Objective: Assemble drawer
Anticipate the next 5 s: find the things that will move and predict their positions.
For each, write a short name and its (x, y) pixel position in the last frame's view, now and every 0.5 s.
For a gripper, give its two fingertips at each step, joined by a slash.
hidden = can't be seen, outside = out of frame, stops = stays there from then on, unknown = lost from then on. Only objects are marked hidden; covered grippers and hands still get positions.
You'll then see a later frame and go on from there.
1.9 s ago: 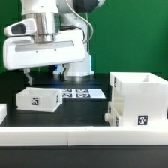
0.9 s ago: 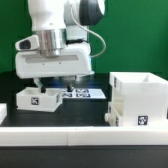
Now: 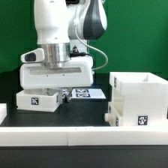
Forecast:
small white drawer with knob: (39, 99) (40, 100) (53, 98) (58, 93) (57, 97) (64, 101) (72, 100) (80, 100) (86, 100) (89, 99) (91, 100)
gripper: (51, 103)/(65, 103) (58, 103)/(59, 103) (70, 101)/(72, 101) (77, 93)/(79, 93) (73, 95)/(75, 94) (72, 97)/(73, 97) (71, 97)/(71, 97) (70, 98)/(70, 97) (78, 97)/(78, 97) (79, 98)/(79, 97) (84, 98)/(84, 97)

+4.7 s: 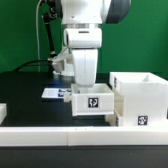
small white drawer with knob: (91, 99) (91, 100) (91, 101) (96, 101) (100, 100) (106, 100) stops
gripper: (82, 98)/(82, 97) (84, 98)/(83, 98) (83, 98)/(83, 98) (88, 98)/(88, 98) (92, 98)/(92, 97) (99, 98)/(98, 97) (99, 98)/(99, 97) (100, 99)/(98, 93) (96, 83)/(93, 76) (86, 80)/(85, 72) (72, 87)/(72, 77)

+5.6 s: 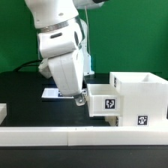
small white drawer with knob: (107, 100) (108, 99) (113, 100) (116, 100) (122, 99) (120, 99) (120, 100) (120, 99) (122, 97) (121, 98) (121, 100)
gripper: (80, 102)/(81, 90) (84, 102)/(86, 90) (90, 102)/(88, 91) (93, 103)/(90, 92) (99, 105)/(96, 93) (97, 106)/(95, 94) (93, 102)/(90, 91) (99, 101)/(97, 90) (100, 100)/(98, 89) (95, 102)/(96, 91) (98, 104)/(94, 93)

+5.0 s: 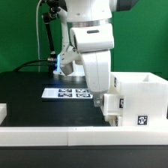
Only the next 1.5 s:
small white drawer with knob: (121, 100) (130, 99) (134, 99) (133, 100)
gripper: (98, 104)/(94, 93) (106, 104)/(100, 93) (107, 105)/(101, 94) (83, 98)/(81, 89)

